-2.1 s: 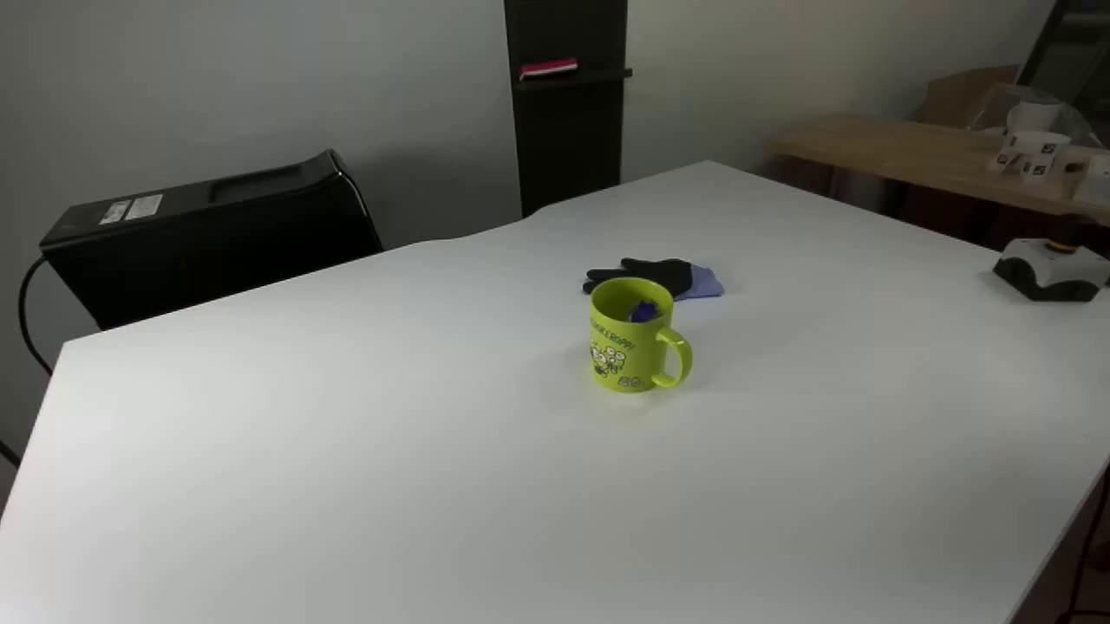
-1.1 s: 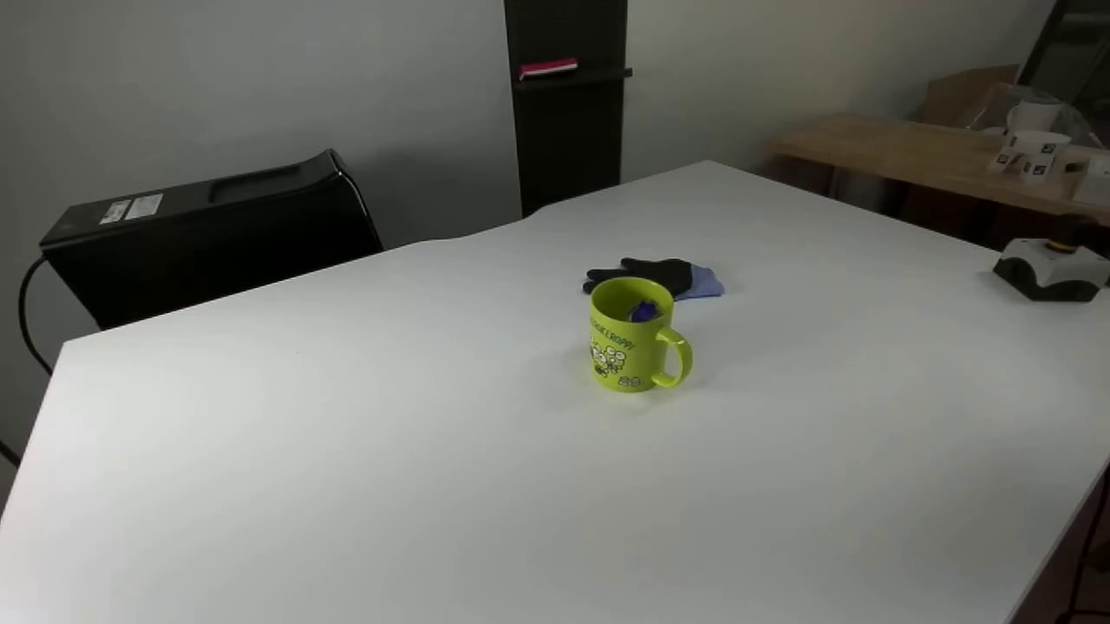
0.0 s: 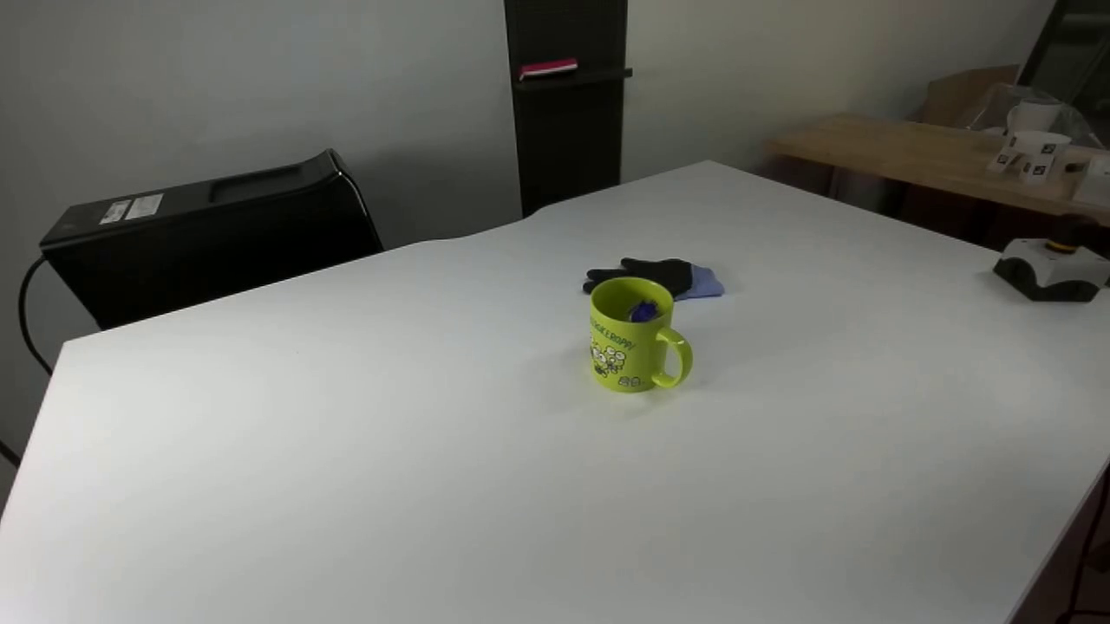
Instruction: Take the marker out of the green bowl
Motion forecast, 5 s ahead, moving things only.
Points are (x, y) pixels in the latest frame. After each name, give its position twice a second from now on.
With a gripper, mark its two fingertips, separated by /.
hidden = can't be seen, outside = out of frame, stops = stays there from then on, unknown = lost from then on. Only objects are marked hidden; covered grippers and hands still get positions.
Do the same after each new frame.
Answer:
gripper: outside outside (751, 93)/(684, 107) (772, 137)/(710, 158) (772, 139)/(710, 160) (773, 148)/(712, 171) (765, 213)/(715, 255) (743, 234)/(694, 276) (719, 247)/(669, 285) (695, 257)/(647, 294) (672, 267)/(625, 306)

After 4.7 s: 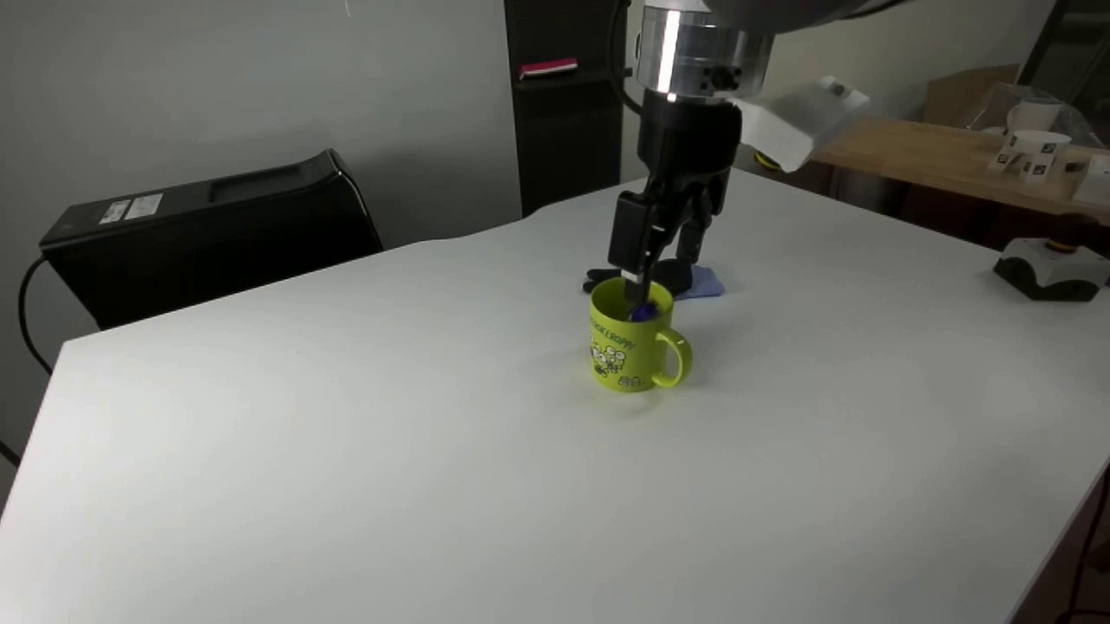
white marker with blue cap: (624, 338) (624, 338) (624, 338) (624, 338) (624, 338) (621, 334) (614, 288) (610, 235) (601, 203) (612, 272) (630, 358)
green cartoon mug: (635, 335) (635, 335) (635, 335) (635, 335) (635, 335) (626, 339) (610, 325) (604, 315) stops
gripper: (683, 261)/(636, 299) (665, 273)/(619, 312) (670, 278)/(621, 316) (675, 282)/(623, 320) (666, 299)/(626, 328) (657, 313)/(644, 322) (652, 270)/(641, 277) (646, 207)/(634, 213) (645, 158)/(631, 160) (658, 229)/(643, 231) (684, 324)/(672, 330)

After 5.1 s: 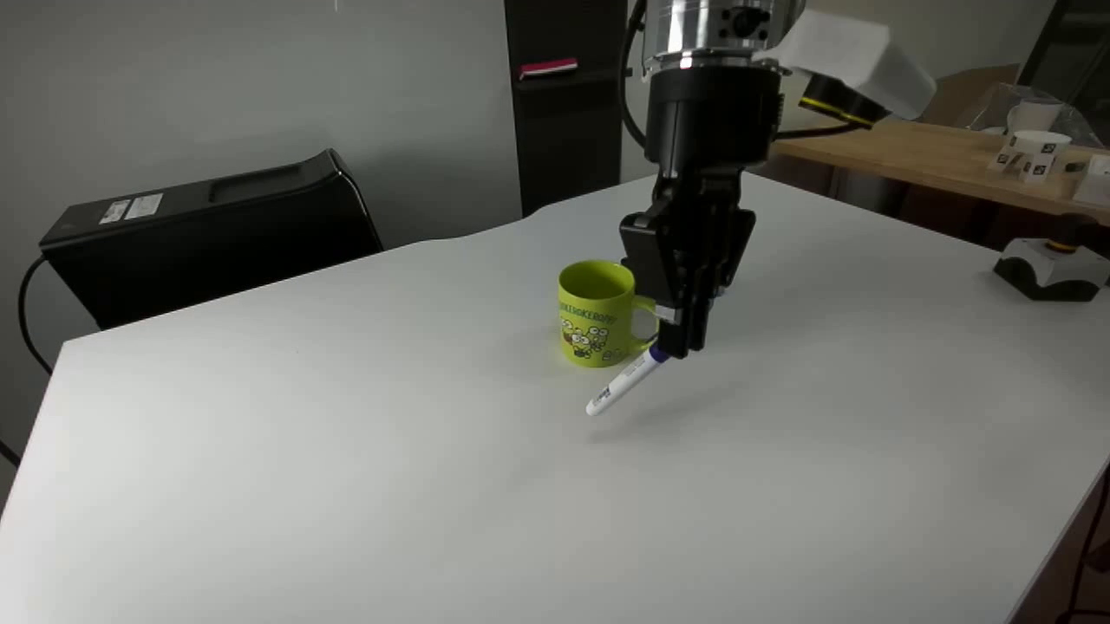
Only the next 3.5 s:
white marker with blue cap: (633, 374) (625, 415) (677, 432) (721, 460) (742, 515) (762, 569) (772, 595) (772, 595)
gripper: (686, 346)/(674, 352) (689, 393)/(680, 397) (761, 391)/(755, 393) (786, 433)/(781, 436) (804, 441)/(799, 446) (823, 430)/(811, 447) (795, 343)/(773, 380) (732, 233)/(681, 269)

